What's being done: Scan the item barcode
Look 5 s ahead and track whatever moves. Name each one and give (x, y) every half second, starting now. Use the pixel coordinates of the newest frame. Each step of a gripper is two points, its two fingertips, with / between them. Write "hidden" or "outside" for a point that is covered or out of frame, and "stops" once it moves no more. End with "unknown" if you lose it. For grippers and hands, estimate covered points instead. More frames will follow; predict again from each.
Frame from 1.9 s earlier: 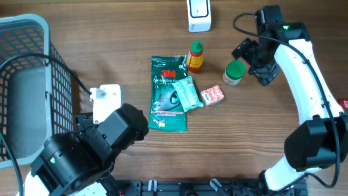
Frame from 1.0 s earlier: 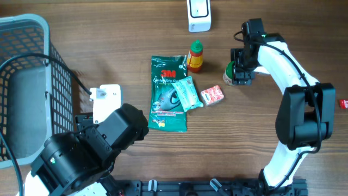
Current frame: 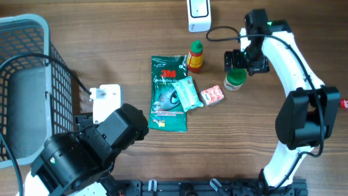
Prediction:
jar with green lid: (235, 79) (235, 79) (235, 79) (233, 80) (233, 81) (232, 83) (232, 83) (232, 83) (231, 84) (228, 82) (223, 85)
robot's right gripper: (226, 70)/(251, 70) (234, 63)/(253, 83) (234, 67)/(240, 90) (233, 72)/(238, 87) (223, 77)/(242, 84) (224, 65)/(246, 80) (226, 72)/(243, 91) (224, 72)/(240, 91) (224, 79)/(237, 94) (221, 80)/(233, 92) (212, 80)/(222, 95)

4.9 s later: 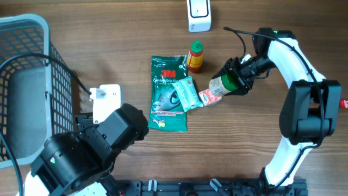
jar with green lid: (224, 84) (220, 88) (219, 87) (219, 86) (219, 84) (232, 57) (236, 21) (215, 8) (208, 38) (209, 53) (209, 53)
robot's right gripper: (213, 79)/(224, 94) (209, 82)/(220, 98) (203, 84)/(214, 100) (183, 98)/(197, 111) (194, 94)/(208, 107) (226, 46)/(240, 55) (235, 12)/(249, 19) outside (195, 2)/(211, 1) (206, 5)/(227, 8) (206, 26)/(229, 29)

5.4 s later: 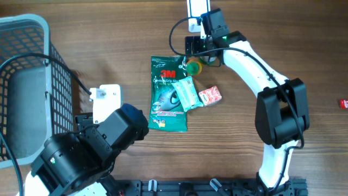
jar with green lid: (209, 53) (215, 53) (216, 52) (215, 53) (217, 49) (219, 47) (214, 60) (213, 56) (209, 30) (206, 14) (203, 12)
red sauce bottle with yellow label and green cap: (194, 67) (206, 82) (204, 82) stops
robot's right gripper: (187, 47)/(211, 46) (195, 46)/(219, 45) (209, 42)/(234, 42) (205, 53)/(225, 53) (206, 55)/(222, 55) (217, 52)/(223, 45) (213, 73)/(210, 56) (212, 74)/(209, 52) (202, 27)/(206, 21) (203, 3)/(206, 19) (199, 5)/(195, 22)

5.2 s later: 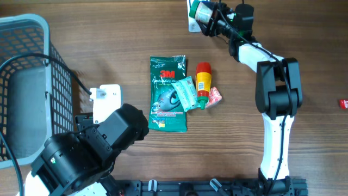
jar with green lid: (202, 11) (223, 4) (293, 22) (347, 70) (347, 87) (347, 87) hidden (347, 87) stops
red sauce bottle with yellow label and green cap: (203, 84) (203, 84) (203, 84) (203, 84) (203, 84) (203, 84) (203, 84) (203, 84) (203, 84) (206, 83) (214, 80)
small red and white packet: (210, 97) (210, 97) (210, 97) (210, 97) (210, 97) (210, 97) (210, 97) (210, 97) (210, 97) (213, 97) (218, 97)
robot's right gripper: (202, 2)/(197, 18) outside/(213, 11) (330, 18)/(329, 36) outside outside outside (235, 20)/(253, 39) (215, 46)/(229, 62) (202, 64)/(210, 78) (199, 70)/(204, 80) (198, 71)/(203, 78)

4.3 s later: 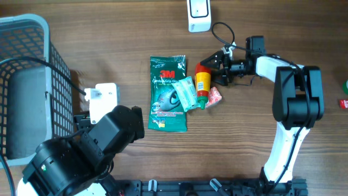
red sauce bottle with yellow label and green cap: (203, 84) (211, 81) (218, 79) (228, 80) (225, 87) (215, 91) (213, 92) (212, 91) (209, 89) (205, 87) (203, 88)
small red and white packet: (210, 97) (216, 97) (221, 97) (230, 99) (234, 102) stops
robot's right gripper: (201, 65)/(206, 78) (198, 71)/(202, 78) (208, 68)/(215, 75) (231, 67)/(244, 71) (220, 74)/(234, 76) (204, 79)/(220, 80) (198, 83)/(220, 85) (203, 78)/(223, 83) (202, 79)/(214, 81) (197, 71)/(201, 75) (197, 74)/(197, 83)

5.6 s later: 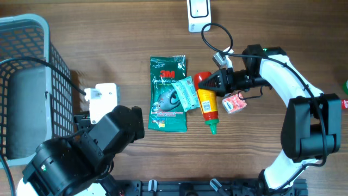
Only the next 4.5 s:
red sauce bottle with yellow label and green cap: (207, 100) (205, 82) (209, 47) (221, 11) hidden (222, 4) (269, 30) (315, 56) (336, 69) (336, 69)
robot's right gripper: (199, 86)/(199, 89) (197, 68)/(203, 69) (201, 33)/(213, 31) outside outside outside (305, 41)/(322, 41) (340, 50)/outside (344, 50)/outside (322, 31)/(347, 49)

